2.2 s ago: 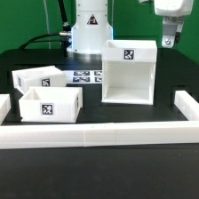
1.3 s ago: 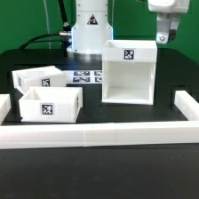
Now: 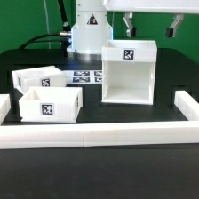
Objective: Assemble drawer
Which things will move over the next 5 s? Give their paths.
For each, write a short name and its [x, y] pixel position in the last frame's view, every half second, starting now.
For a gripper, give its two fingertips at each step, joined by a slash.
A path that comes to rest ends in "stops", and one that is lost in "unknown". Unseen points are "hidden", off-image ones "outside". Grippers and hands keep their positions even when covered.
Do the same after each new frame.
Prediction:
white drawer housing: [129, 72] [129, 72] [129, 72] [130, 72] [131, 72] [134, 76] [140, 84] [143, 89] [141, 89] [139, 86] [145, 85]
gripper: [135, 36]/[167, 36] [136, 40]/[168, 40] [141, 50]/[169, 50] [149, 52]/[159, 52] [153, 52]/[155, 52] [154, 53]/[156, 53] [164, 60]/[166, 60] [168, 67]/[170, 66] [172, 66]/[174, 66] [169, 68]/[171, 68] [173, 66]/[175, 66]

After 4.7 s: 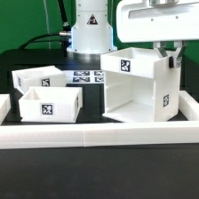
white drawer housing: [141, 85] [147, 85] [159, 89] [166, 92] [169, 94] stops
gripper: [169, 67]/[171, 67] [170, 66]/[171, 67] [176, 72]/[177, 72] [184, 77]/[185, 78] [186, 78]/[188, 79] [169, 65]/[196, 67] [151, 46]/[187, 42] [129, 47]/[169, 42] [80, 57]/[117, 51] [56, 64]/[92, 57] [57, 77]/[91, 73]

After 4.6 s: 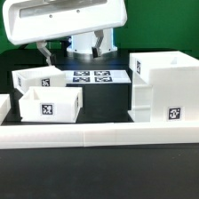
white drawer with knob: [50, 104] [50, 104] [50, 104] [50, 104] [49, 104] [46, 105] [51, 101] [54, 99] [68, 102] [81, 105] [96, 107]
gripper: [56, 64]/[92, 57] [56, 80]/[90, 76] [52, 97]/[85, 94] [52, 108]/[84, 106] [62, 108]/[76, 107] [70, 107]/[72, 107] [71, 107]/[73, 106] [75, 98]/[77, 98] [79, 99]/[81, 99] [84, 101]/[85, 101] [91, 103]/[91, 102]

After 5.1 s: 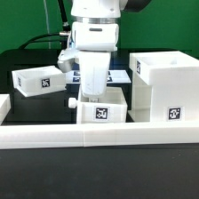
white drawer with knob: [101, 107] [108, 109] [114, 110] [118, 111] [114, 111] [104, 111] [104, 111] [111, 112] [117, 113] [121, 113] [121, 113]
gripper: [92, 103]/[92, 102] [92, 104]/[92, 103] [103, 107]/[103, 106] [107, 107]/[107, 106] [103, 107]/[103, 106] [89, 107]/[89, 106] [96, 108]/[96, 107] [101, 109]/[101, 108] [107, 108]/[106, 107] [108, 108]/[107, 107] [109, 108]/[109, 107]

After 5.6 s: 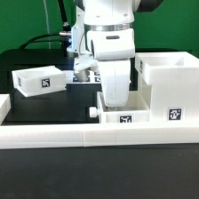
white drawer with knob: [122, 113] [125, 113] [125, 113] [129, 113] [131, 113] [130, 113] [130, 113] [130, 113] [130, 113] [130, 113] [136, 113]
gripper: [111, 109]/[111, 108] [114, 109]/[114, 109] [114, 109]/[114, 109] [119, 109]/[119, 108] [119, 109]/[118, 108] [119, 107]/[117, 95] [108, 89]/[106, 79] [85, 98]/[85, 86] [77, 117]/[78, 103] [99, 120]/[96, 107] [103, 121]/[99, 108]

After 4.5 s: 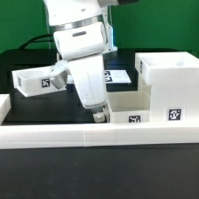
white drawer with knob: [130, 113] [136, 113] [149, 112] [160, 112] stops
gripper: [99, 120]/[96, 107] [103, 121]/[99, 108] [119, 121]/[112, 108] [136, 123]/[126, 109] [112, 118]/[107, 105] [84, 104]/[85, 92] [69, 92]/[75, 82] [65, 92]/[78, 82] [48, 79]/[73, 72] [47, 78]/[73, 72] [45, 69]/[70, 64]

